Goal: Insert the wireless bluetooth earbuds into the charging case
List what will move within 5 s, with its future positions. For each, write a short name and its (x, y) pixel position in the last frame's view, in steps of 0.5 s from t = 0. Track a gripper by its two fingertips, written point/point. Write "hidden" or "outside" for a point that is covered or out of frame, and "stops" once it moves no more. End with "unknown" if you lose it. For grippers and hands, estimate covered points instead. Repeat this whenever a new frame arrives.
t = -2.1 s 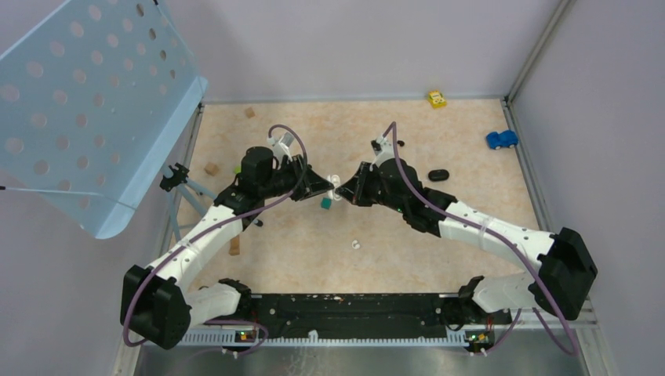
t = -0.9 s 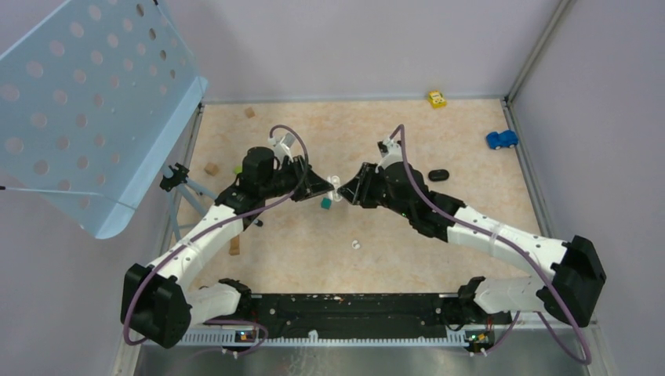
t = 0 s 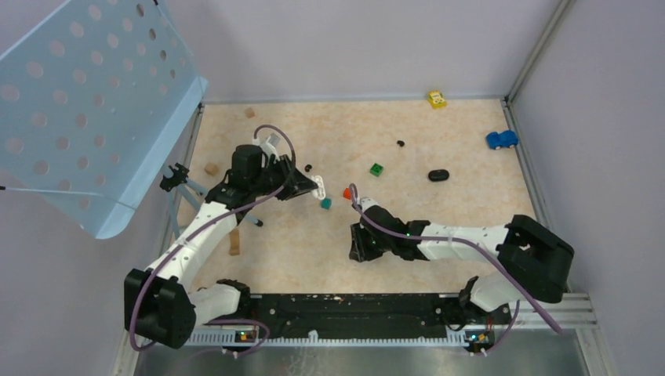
white charging case: (318, 187) (318, 188) (318, 188) (318, 187) (318, 187) (323, 189) (329, 190) stops
white earbud: (321, 192) (321, 193) (321, 193) (321, 192) (321, 192) (326, 194) (331, 196) stops
robot's left gripper: (313, 187)/(316, 185) (312, 189)/(316, 186) (312, 189)/(316, 186) (313, 187)/(316, 185) (313, 187)/(316, 185) (314, 187)/(317, 185) (324, 189)/(326, 188) stops
robot's right gripper: (350, 255)/(356, 253) (342, 247)/(348, 245) (347, 245)/(353, 243) (352, 242)/(357, 240) (358, 240)/(361, 239) (364, 234)/(365, 234) (357, 198)/(357, 198) (340, 182)/(340, 182) (333, 181)/(333, 181) stops

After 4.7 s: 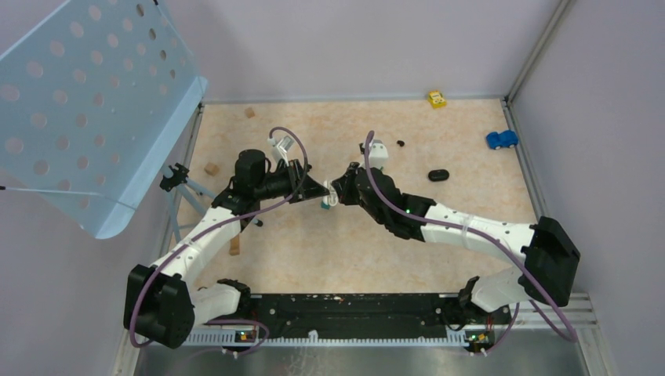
white charging case: (330, 193) (329, 193) (329, 195) (336, 201) (347, 204) (376, 177) (362, 154) (350, 153) (344, 155) stops
white earbud: (329, 185) (327, 185) (328, 187) (339, 195) (350, 200) (379, 173) (366, 150) hidden hidden hidden hidden
white earbud: (334, 198) (333, 198) (332, 200) (338, 207) (348, 210) (377, 182) (365, 159) hidden hidden hidden hidden
robot's left gripper: (326, 192)/(329, 191) (326, 192)/(329, 191) (326, 193)/(328, 192) (332, 199)/(334, 199) (343, 204)/(345, 203) (372, 175)/(374, 174) (359, 152)/(362, 151) (345, 152)/(350, 150) (336, 136)/(354, 134) (338, 181)/(359, 187) (328, 189)/(350, 195)
robot's right gripper: (335, 182)/(335, 182) (331, 182)/(338, 182) (329, 183)/(342, 182) (348, 170)/(365, 172) (388, 210)/(405, 215) (422, 210)/(441, 219) (427, 212)/(446, 221) (424, 208)/(447, 217) (428, 191)/(453, 200) (444, 183)/(462, 197) (437, 169)/(451, 182)

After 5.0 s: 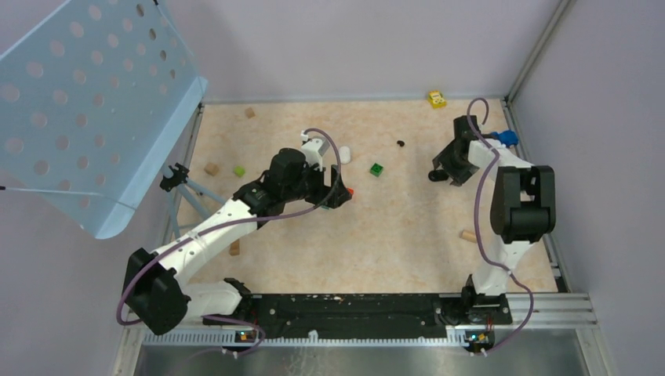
black charging case: (439, 176) (439, 177) (413, 193) (380, 219) (367, 216) (363, 213) (361, 213) (361, 208) (365, 195) (368, 186) (370, 185)
robot's left gripper: (328, 189)/(350, 195) (330, 192)/(351, 199) (334, 201)/(355, 207) (334, 219)/(355, 218) (345, 221)/(363, 217) (352, 218)/(363, 216) (354, 219)/(362, 217) (358, 220)/(361, 219) (365, 199)/(365, 197) stops
robot's right gripper: (437, 170)/(451, 183) (438, 172)/(446, 180) (417, 186)/(424, 192) (370, 219)/(378, 222) (363, 208)/(370, 213) (359, 205)/(365, 211) (356, 205)/(362, 211) (358, 199)/(371, 211) (376, 191)/(385, 196) (367, 187)/(370, 190) (369, 187)/(370, 189)

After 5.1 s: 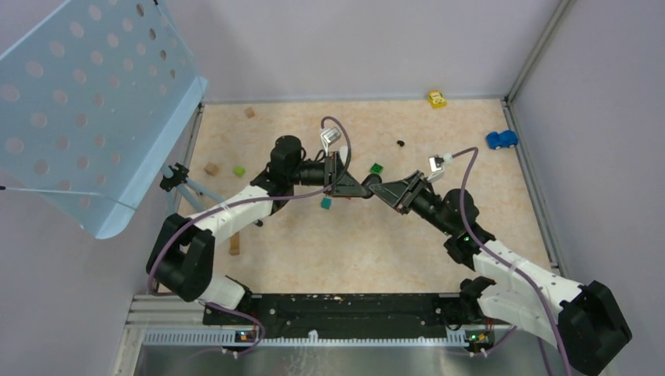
black charging case: (371, 185) (367, 190) (361, 193) (357, 193) (356, 192) (356, 192) (355, 192) (355, 191) (357, 183) (359, 172) (359, 167)
robot's left gripper: (366, 192)/(367, 191) (359, 193)/(366, 189) (362, 189)/(363, 188) (359, 188)/(360, 187) (358, 187)/(358, 185) (358, 187)/(357, 185) (357, 186)/(356, 184) (356, 184)/(354, 182) (355, 182)/(354, 180) (358, 169)/(356, 165) (358, 162)/(356, 158)
robot's right gripper: (371, 185)/(372, 187) (369, 189)/(371, 190) (361, 193)/(362, 194) (360, 191)/(360, 192) (359, 191)/(359, 191) (360, 191)/(359, 191) (362, 191)/(359, 193) (364, 193)/(360, 195) (367, 193)/(360, 193) (362, 185)/(356, 185) (365, 173)/(357, 174)

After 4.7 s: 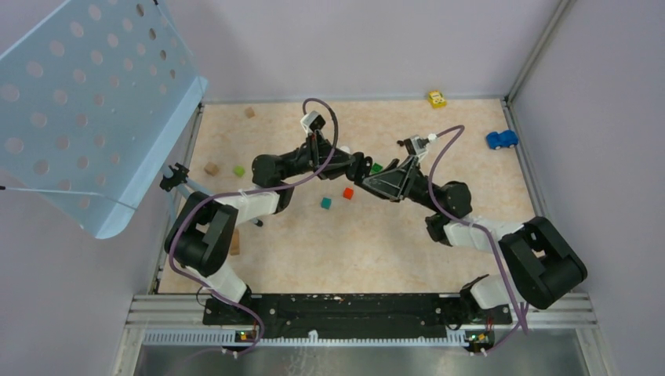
black charging case: (359, 167) (359, 167) (359, 167) (361, 165) (362, 175) (362, 183) (363, 190) (363, 191) (363, 191) (358, 186) (358, 179)
robot's left gripper: (358, 162)/(356, 158) (358, 162)/(356, 158) (358, 160)/(355, 157) (360, 164)/(353, 156) (339, 164)/(334, 156) (348, 177)/(361, 182) (352, 185)/(364, 187) (358, 190)/(364, 190) (360, 191)/(364, 191) (357, 187)/(359, 185) (358, 180)/(358, 178)
robot's right gripper: (363, 178)/(356, 179) (366, 169)/(360, 169) (365, 168)/(362, 168) (365, 166)/(363, 167) (371, 176)/(369, 177) (368, 183)/(369, 186) (368, 189)/(369, 191) (368, 192)/(370, 193) (368, 192)/(371, 194) (376, 183)/(376, 185) (375, 180)/(373, 180)

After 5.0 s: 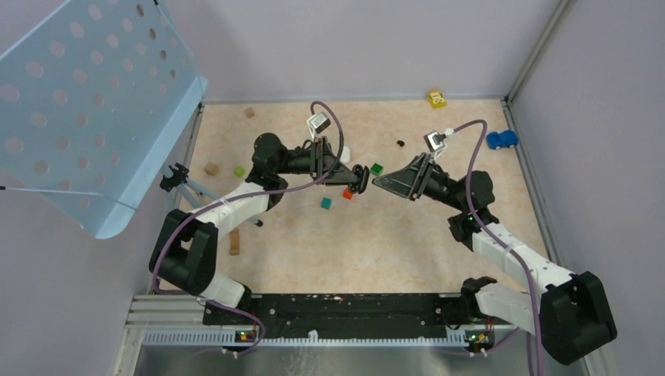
black charging case: (359, 179) (358, 178) (356, 178) (356, 179) (356, 179) (356, 179) (372, 181) (400, 183) stops
robot's left gripper: (358, 180)/(358, 178) (358, 179)/(357, 177) (357, 179)/(356, 177) (357, 180)/(356, 178) (357, 180)/(356, 178) (356, 180)/(355, 178) (346, 170)/(346, 166) (317, 166)/(331, 164) (298, 172)/(306, 172) (299, 165)/(306, 165) (303, 166)/(309, 166)
robot's right gripper: (374, 178)/(373, 179) (361, 178)/(360, 178) (359, 177)/(359, 178) (359, 177)/(359, 177) (359, 176)/(359, 177) (359, 176)/(359, 176) (376, 178)/(376, 179) (404, 182)/(404, 183) stops

